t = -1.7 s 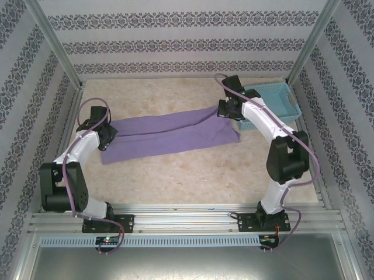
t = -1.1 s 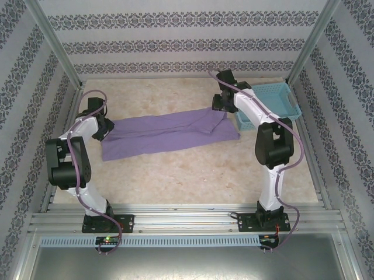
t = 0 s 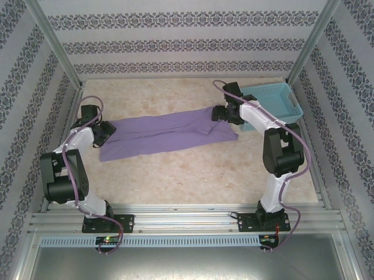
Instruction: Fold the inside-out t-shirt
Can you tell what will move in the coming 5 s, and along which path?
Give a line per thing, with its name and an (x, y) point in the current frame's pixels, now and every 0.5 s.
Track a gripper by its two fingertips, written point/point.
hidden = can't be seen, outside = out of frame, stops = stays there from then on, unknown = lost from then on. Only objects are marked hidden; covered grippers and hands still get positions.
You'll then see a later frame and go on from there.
purple t-shirt: (169, 133) (168, 134) (168, 135) (172, 139) (182, 145) (187, 147) (188, 143) (179, 150) (175, 150) (171, 152) (169, 152)
robot's left gripper: (105, 138)/(112, 130) (109, 145)/(115, 138) (109, 146)/(115, 138) (117, 154)/(124, 146) (131, 164)/(139, 157) (125, 157)/(135, 149) (134, 163)/(142, 157) (137, 166)/(143, 161) stops
robot's right gripper: (217, 117)/(234, 120) (213, 121)/(230, 124) (212, 126)/(217, 126) (224, 117)/(224, 117) (229, 108)/(229, 108) (237, 112)/(237, 112) (208, 119)/(208, 119) (186, 136)/(186, 136) (174, 142)/(174, 142) (161, 144)/(162, 144) (159, 144)/(160, 144)

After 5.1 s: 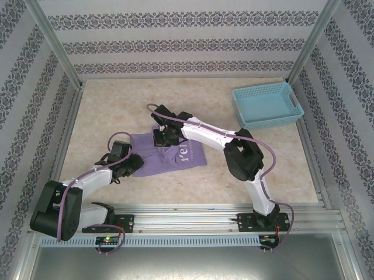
purple t-shirt: (169, 152) (170, 152) (171, 152) (171, 152) (178, 155) (186, 157) (187, 157) (188, 157) (188, 157) (188, 157) (191, 152)
robot's left gripper: (137, 167)/(142, 163) (135, 167)/(140, 163) (126, 167)/(131, 164) (152, 161)/(159, 159) (152, 160)/(158, 159) (156, 145)/(164, 143) (160, 157)/(166, 155) (160, 142)/(168, 140) (160, 134)/(170, 132) (168, 136)/(171, 135) (174, 121)/(174, 121)
robot's right gripper: (159, 144)/(160, 144) (152, 146)/(162, 145) (181, 121)/(192, 121) (185, 137)/(194, 136) (202, 159)/(210, 159) (202, 152)/(213, 153) (199, 170)/(208, 170) (211, 147)/(222, 149) (204, 137)/(215, 139) (202, 137)/(206, 137) (209, 126)/(209, 126)

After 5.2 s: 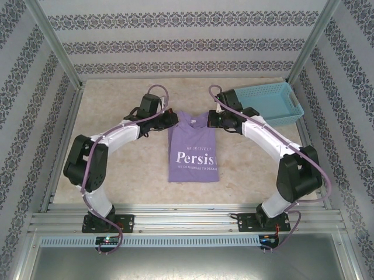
purple t-shirt: (193, 148) (193, 149) (192, 142) (191, 140) (191, 140) (191, 140) (191, 140) (191, 142) (191, 149) (188, 142) (186, 96)
robot's left gripper: (177, 119)/(177, 119) (170, 125)/(170, 125) (170, 114)/(170, 114) (166, 118)/(169, 116) (159, 115)/(167, 111) (162, 120)/(172, 115) (166, 118)/(172, 115) (169, 119)/(169, 119) (168, 124)/(168, 123) (167, 120)/(168, 120) (161, 74)/(161, 73)
robot's right gripper: (211, 120)/(211, 120) (209, 125)/(210, 125) (209, 113)/(209, 113) (204, 117)/(209, 117) (204, 112)/(217, 114) (199, 115)/(214, 118) (200, 116)/(207, 118) (202, 119)/(203, 119) (204, 124)/(204, 124) (202, 123)/(203, 123) (201, 77)/(202, 77)

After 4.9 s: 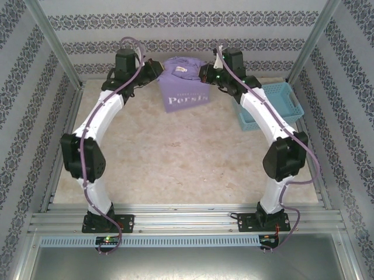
purple t-shirt: (185, 83) (193, 146) (193, 148) stops
robot's left gripper: (161, 68)/(162, 68) (179, 150)/(180, 150) (182, 150)/(182, 150) (172, 143)/(173, 142) (165, 145)/(169, 143) (156, 146)/(167, 142) (167, 148)/(169, 148) (167, 145)/(167, 145) (154, 139)/(164, 136) (167, 156)/(174, 155) (158, 149)/(167, 148)
robot's right gripper: (200, 72)/(201, 72) (209, 145)/(209, 145) (212, 146)/(213, 146) (206, 140)/(207, 140) (204, 138)/(207, 138) (206, 133)/(216, 132) (210, 136)/(211, 136) (208, 135)/(209, 134) (209, 127)/(220, 126) (211, 149)/(217, 149) (220, 141)/(230, 143)

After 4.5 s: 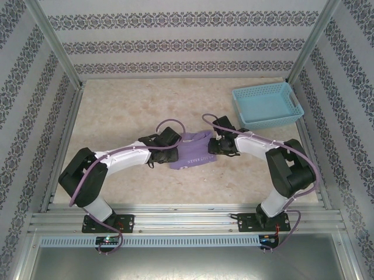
purple t-shirt: (192, 150) (191, 150) (189, 150) (188, 150) (157, 126) (150, 121) (147, 115) (123, 100) (112, 96) stops
robot's left gripper: (166, 156)/(174, 155) (158, 149)/(168, 148) (189, 152)/(203, 156) (184, 155)/(197, 160) (142, 131)/(158, 134) (139, 131)/(157, 127) (142, 126)/(158, 121) (112, 113)/(128, 108) (98, 114)/(113, 108) (95, 119)/(115, 110) (90, 145)/(110, 136)
robot's right gripper: (211, 149)/(218, 149) (220, 141)/(231, 143) (236, 138)/(252, 143) (241, 143)/(259, 149) (241, 144)/(259, 150) (240, 145)/(258, 151) (239, 145)/(258, 151) (241, 148)/(261, 154) (241, 149)/(261, 155) (245, 146)/(266, 152) (248, 137)/(270, 141)

